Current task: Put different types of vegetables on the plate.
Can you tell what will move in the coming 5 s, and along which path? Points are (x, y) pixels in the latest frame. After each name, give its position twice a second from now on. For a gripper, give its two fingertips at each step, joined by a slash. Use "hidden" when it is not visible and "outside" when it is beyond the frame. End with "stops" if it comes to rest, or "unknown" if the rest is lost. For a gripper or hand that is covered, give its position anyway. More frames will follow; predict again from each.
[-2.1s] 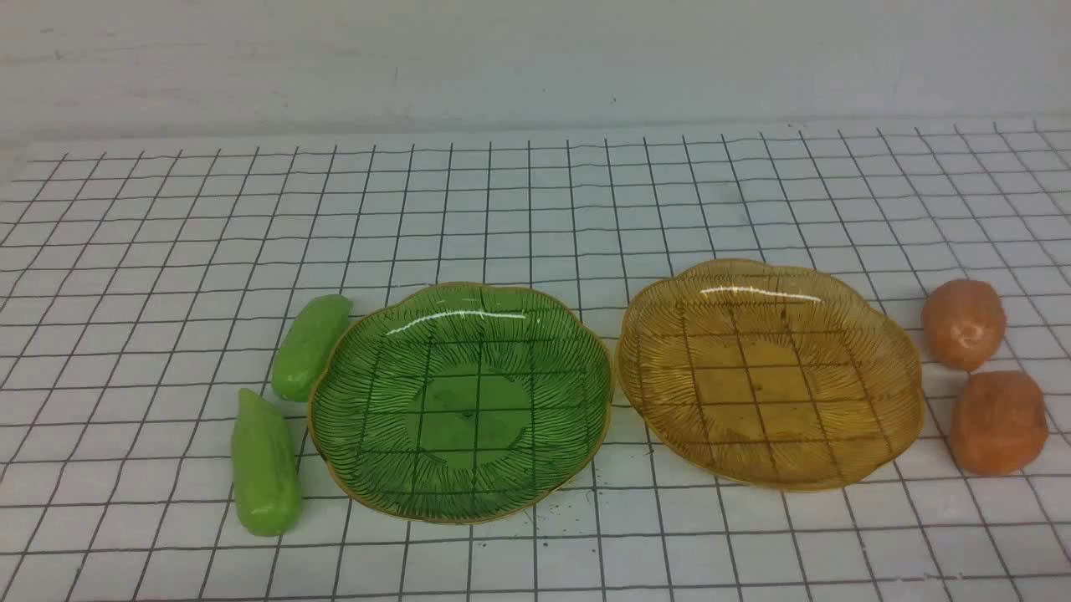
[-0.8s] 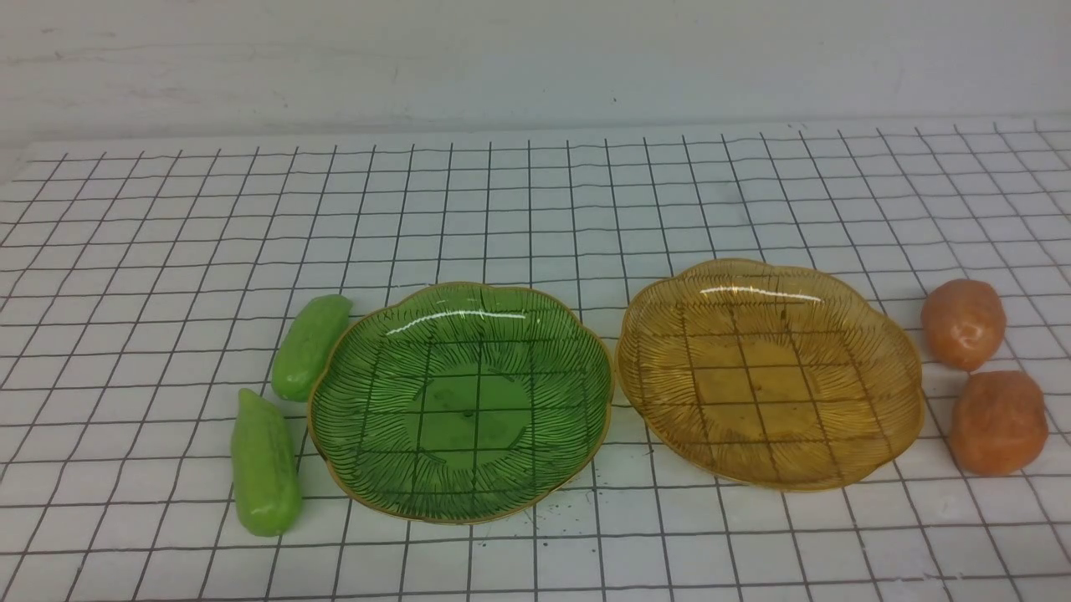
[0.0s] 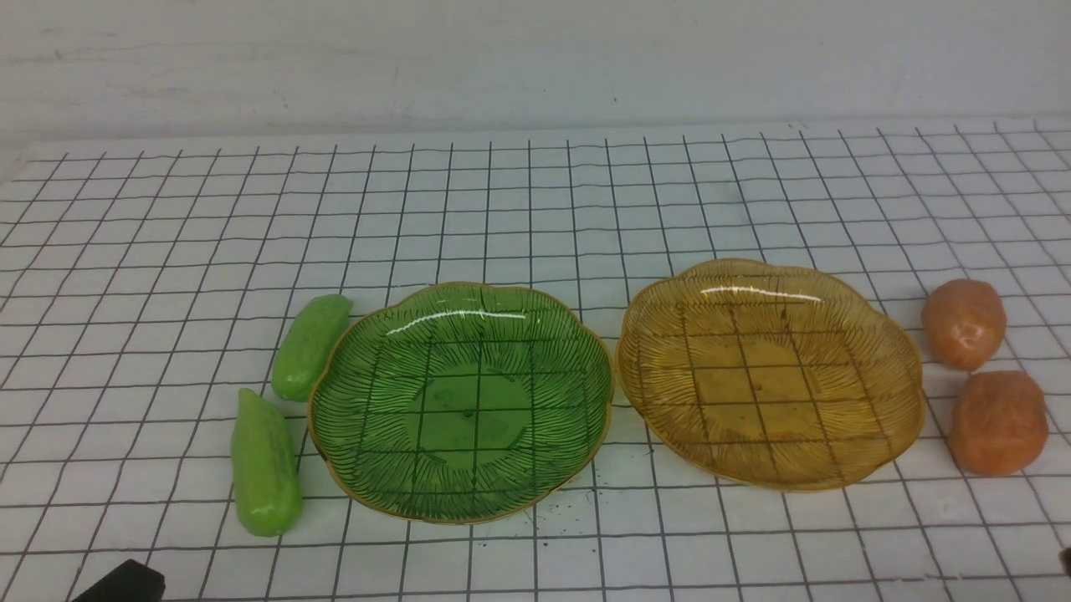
large brown potato: (999, 423) (999, 423) (999, 423) (999, 423) (999, 423) (1028, 362) (871, 373) (768, 382) (817, 358) (829, 342) (822, 336)
smooth brown potato: (964, 324) (964, 324) (964, 324) (964, 324) (964, 324) (964, 324) (964, 324) (964, 324) (964, 324) (975, 312) (954, 252)
robot's left gripper: (142, 578)/(142, 578) (199, 529)/(199, 529) (262, 500)/(262, 499) (267, 500)/(273, 498) (251, 503)/(275, 499) stops
robot's right gripper: outside outside (1016, 435)/(1017, 435) (980, 358)/(1005, 359) (967, 388)/(1061, 412) (997, 379)/outside (744, 353)/(812, 354) (740, 316)/(824, 292) (931, 271)/(1028, 264) (944, 328)/(1016, 335) (924, 253)/(997, 252)

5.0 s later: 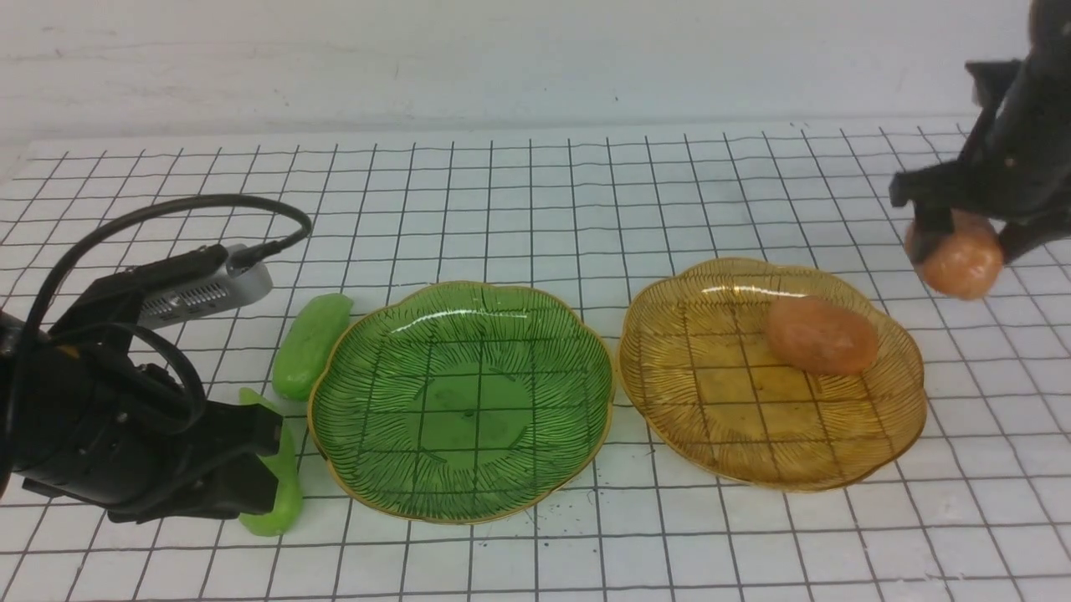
smooth brown potato: (954, 252) (818, 370) (790, 430) stops
pointed green cucumber: (264, 465) (264, 465) (264, 465) (261, 453) (242, 391) (344, 369) (517, 397) (522, 408) stops
blunt green cucumber: (311, 346) (311, 346) (311, 346) (311, 346) (311, 346) (311, 346) (311, 346) (311, 345) (305, 337) (303, 319) (392, 383)
robot's left gripper: (244, 500)/(268, 496) (241, 496)/(269, 492) (221, 470)/(276, 463) (225, 457)/(280, 447) (205, 481)/(257, 475) (374, 365)/(423, 366) (463, 342)/(535, 349) (257, 295)/(325, 291) (277, 339)/(335, 330) (270, 293)/(316, 289) (416, 378)/(463, 394)
robot's right gripper: (924, 253)/(997, 252) (780, 400)/(843, 380) (756, 403)/(844, 376) (856, 376)/(962, 354) (901, 419)/(1000, 396) (900, 419)/(998, 397) (899, 419)/(998, 397) (899, 419)/(998, 397) (898, 417)/(998, 399) (890, 420)/(983, 405) (1033, 383)/(1040, 381)

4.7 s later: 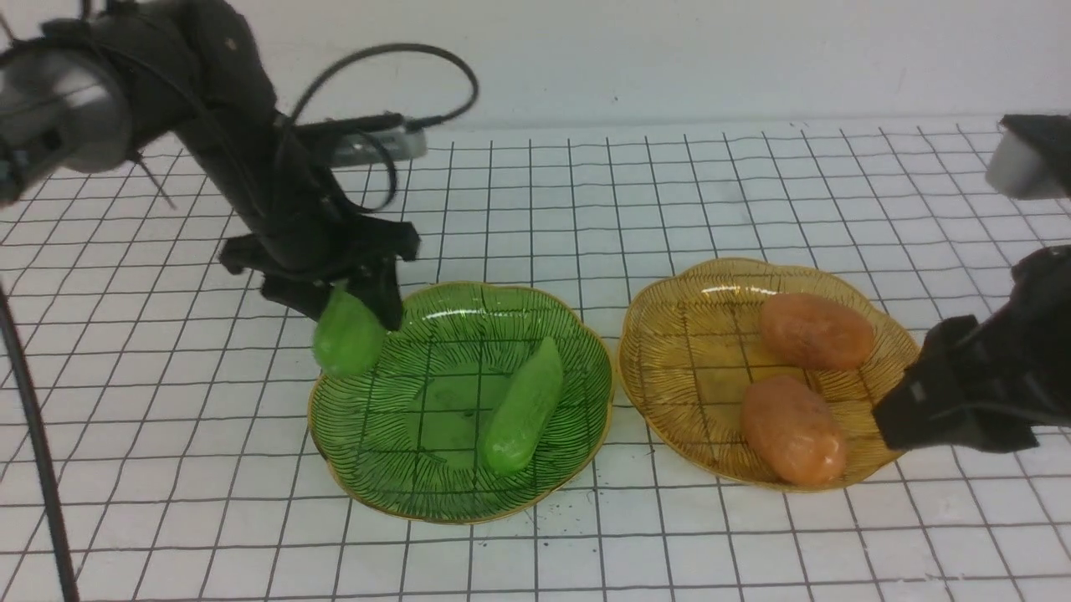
blunt green cucumber: (351, 324) (418, 421) stops
robot's left gripper: (347, 324)/(393, 322) (398, 370)/(458, 397) (407, 341)/(438, 356) (425, 334)/(425, 334) (420, 264)/(420, 264) (395, 195)/(395, 195) (239, 308)/(239, 308) (105, 600)/(106, 600) (171, 496)/(171, 496) (177, 519)/(177, 519) (45, 582)/(45, 582)
robot's right gripper: (888, 423)/(942, 411) outside outside (1051, 515)/(1051, 515) (1069, 576)/(1069, 576) outside outside outside stops

